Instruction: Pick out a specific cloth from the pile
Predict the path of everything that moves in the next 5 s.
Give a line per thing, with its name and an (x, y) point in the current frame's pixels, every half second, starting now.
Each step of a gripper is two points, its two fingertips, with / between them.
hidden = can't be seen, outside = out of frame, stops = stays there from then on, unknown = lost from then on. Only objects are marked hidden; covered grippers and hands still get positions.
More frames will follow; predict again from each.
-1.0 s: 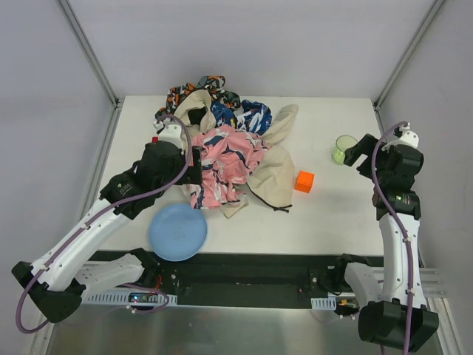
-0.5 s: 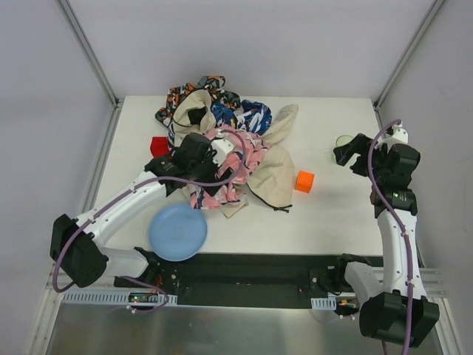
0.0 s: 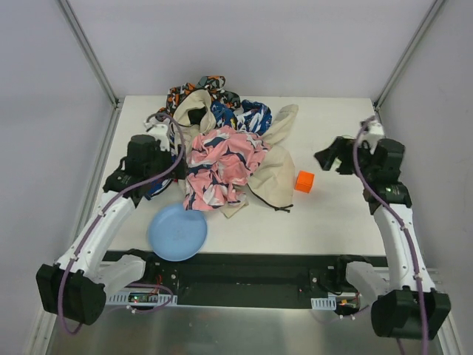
red cloth: hidden (167, 150) (167, 150) (169, 149) (174, 154) (161, 153) (139, 93) (144, 103) (125, 122) (130, 145) (144, 162)
pink patterned cloth: (223, 166) (223, 166) (225, 164) (231, 153) (251, 133) (264, 127) (259, 131) (256, 135) (254, 140) stops
beige garment: (238, 154) (238, 154) (238, 153) (238, 145) (244, 127) (239, 132) (237, 135) stops
blue and white patterned cloth: (207, 138) (207, 138) (207, 138) (209, 132) (201, 133) (191, 142) (202, 133) (207, 145) stops
orange and black camouflage cloth: (197, 98) (197, 98) (197, 97) (197, 91) (188, 90) stops
orange cube: (305, 181) hidden (305, 181) (305, 181) (305, 179) (313, 175) (313, 175) stops
left gripper: (183, 148)/(185, 177) (142, 124)/(157, 149) (149, 129)/(164, 152) (160, 153)/(161, 157) (157, 157)/(159, 161) (142, 141)/(142, 146) (139, 40)/(138, 46) (119, 11)/(119, 17) (94, 53)/(94, 59) (119, 99)/(119, 104) (134, 142)/(134, 147)
right gripper: (316, 160)/(338, 172) (219, 173)/(234, 189) (173, 178)/(182, 210) (177, 153)/(186, 167) (206, 121)/(209, 125) (227, 95)/(230, 99) (224, 102)/(227, 106) (222, 109)/(225, 113) (219, 112)/(225, 129) (222, 112)/(231, 135) (248, 127)/(255, 148)

